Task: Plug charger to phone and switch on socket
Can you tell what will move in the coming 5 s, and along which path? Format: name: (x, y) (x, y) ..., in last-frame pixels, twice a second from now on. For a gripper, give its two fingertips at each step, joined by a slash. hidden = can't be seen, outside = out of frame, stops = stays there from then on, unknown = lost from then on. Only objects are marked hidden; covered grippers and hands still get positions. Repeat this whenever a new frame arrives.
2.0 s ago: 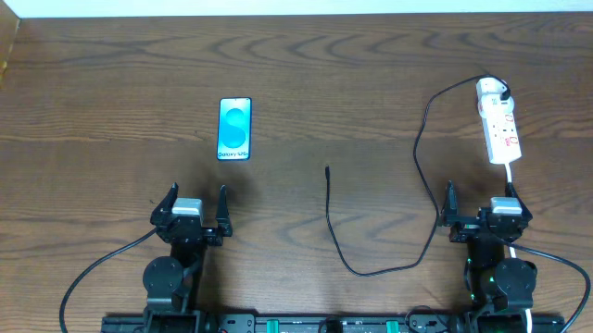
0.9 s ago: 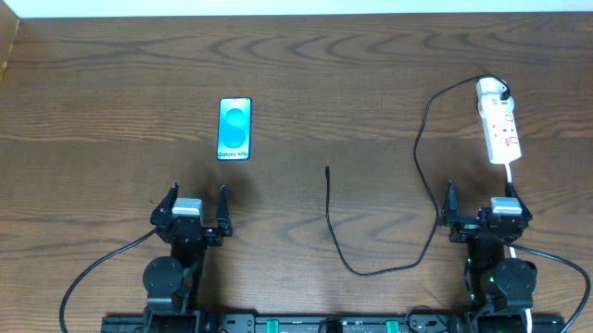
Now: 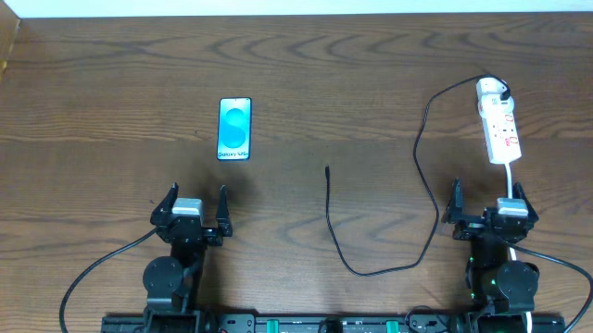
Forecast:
robot's left gripper: (178, 186)/(222, 191) (178, 186)/(222, 191) (175, 177)/(220, 183) (178, 135)/(225, 145) (186, 102)/(232, 112) (190, 89)/(234, 96) (189, 74)/(233, 77) (197, 85)/(236, 83) (214, 110)/(250, 109) (211, 112)/(247, 112) (215, 125)/(249, 124)
robot's right gripper: (458, 180)/(512, 185) (459, 178)/(514, 183) (468, 172)/(525, 177) (477, 133)/(540, 134) (460, 100)/(520, 92) (438, 75)/(492, 62) (433, 73)/(485, 58) (431, 78)/(482, 63) (423, 83)/(467, 72) (401, 91)/(440, 82) (395, 93)/(434, 83)

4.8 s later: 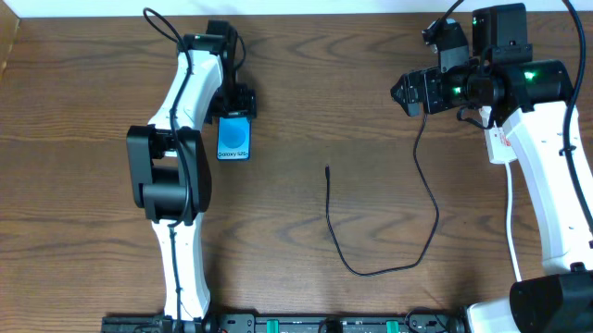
blue-screen smartphone: (234, 129) (235, 130) (235, 132) (235, 132) (235, 127) (236, 131) (233, 138) stops
robot's left gripper: (214, 121)/(248, 119) (217, 130)/(251, 128) (220, 138)/(254, 136) (222, 137)/(253, 135) (222, 136)/(252, 134) (214, 106)/(247, 103) (214, 114)/(247, 111) (215, 124)/(250, 121) (212, 130)/(248, 127) (213, 140)/(248, 137) (217, 144)/(251, 140)

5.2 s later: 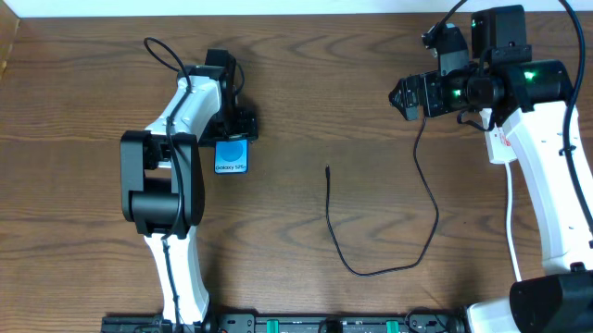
blue-screen smartphone: (232, 141) (232, 141) (232, 141) (233, 141) (234, 139) (240, 146) (250, 150) (257, 147) (266, 142) (276, 133) (284, 124)
robot's left gripper: (217, 144)/(251, 140) (219, 142)/(248, 139) (219, 142)/(248, 138) (221, 142)/(250, 139) (220, 138)/(250, 134) (228, 145)/(258, 140) (241, 149)/(268, 141) (247, 146)/(271, 131) (258, 143)/(276, 120) (272, 139)/(284, 110) (280, 135)/(287, 102)

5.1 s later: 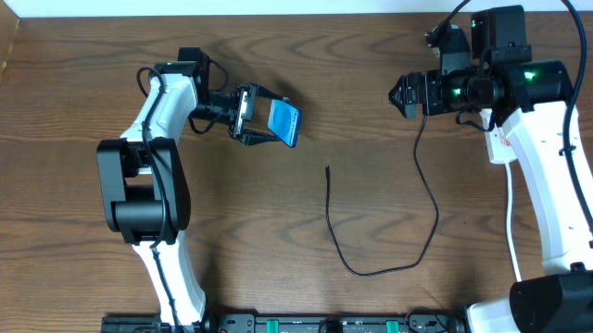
blue-screen smartphone: (284, 123) (286, 119) (285, 118) (281, 118) (277, 118) (277, 118) (281, 119) (282, 120) (283, 120) (283, 119) (304, 83)
robot's left gripper: (280, 135)/(287, 101) (282, 133)/(287, 99) (282, 132)/(287, 98) (282, 132)/(287, 98) (274, 133)/(281, 100) (270, 131)/(277, 100) (277, 134)/(284, 102) (280, 134)/(286, 102) (279, 134)/(286, 102) (279, 134)/(285, 102) (288, 111)/(293, 79)
robot's right gripper: (393, 97)/(436, 91) (391, 97)/(434, 94) (390, 97)/(433, 95) (387, 96)/(430, 95) (358, 85)/(397, 88) (322, 85)/(356, 94) (287, 103)/(313, 110) (282, 114)/(298, 119) (285, 119)/(289, 119) (288, 117)/(288, 117) (327, 82)/(327, 82)

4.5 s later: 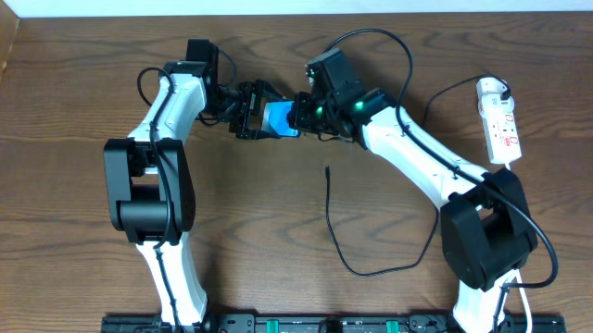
blue-screen smartphone: (283, 119) (305, 81) (314, 55) (303, 48) (294, 54) (292, 53) (277, 56) (240, 62) (228, 62) (220, 61) (220, 61)
robot's left gripper: (279, 134)/(286, 102) (288, 108)/(294, 76) (293, 79)/(296, 49) (288, 60)/(289, 36) (296, 48)/(296, 40) (295, 44)/(295, 43) (276, 42)/(276, 41) (246, 46)/(246, 45) (231, 44)/(231, 43) stops
robot's right gripper: (288, 117)/(288, 117) (329, 79)/(329, 79) (328, 49)/(328, 49) (313, 51)/(313, 51) (302, 54)/(302, 54) (300, 45)/(304, 64) (324, 56)/(337, 76) (329, 122)/(346, 129) (312, 178)/(324, 178) (315, 181)/(327, 181) (322, 183)/(322, 183)

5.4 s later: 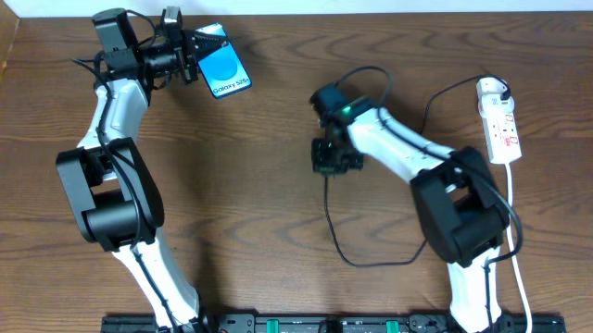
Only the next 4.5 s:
blue-screen smartphone: (220, 61) (226, 62) (244, 57) (258, 47) (265, 40) (266, 37) (268, 37) stops
black charger cable: (417, 170) (408, 163) (401, 157) (397, 153) (395, 150) stops
robot's left gripper: (227, 44)/(226, 42) (229, 45)/(229, 44) (269, 43)/(269, 42) (271, 26)/(271, 25) (273, 15)/(273, 14) (273, 11)/(273, 10) (273, 11)/(273, 10) (275, 12)/(275, 11) stops
robot's right gripper: (320, 172)/(320, 172) (302, 131)/(302, 131) (292, 118)/(292, 118) (284, 114)/(284, 114) (288, 96)/(288, 96) (290, 91)/(290, 91) stops

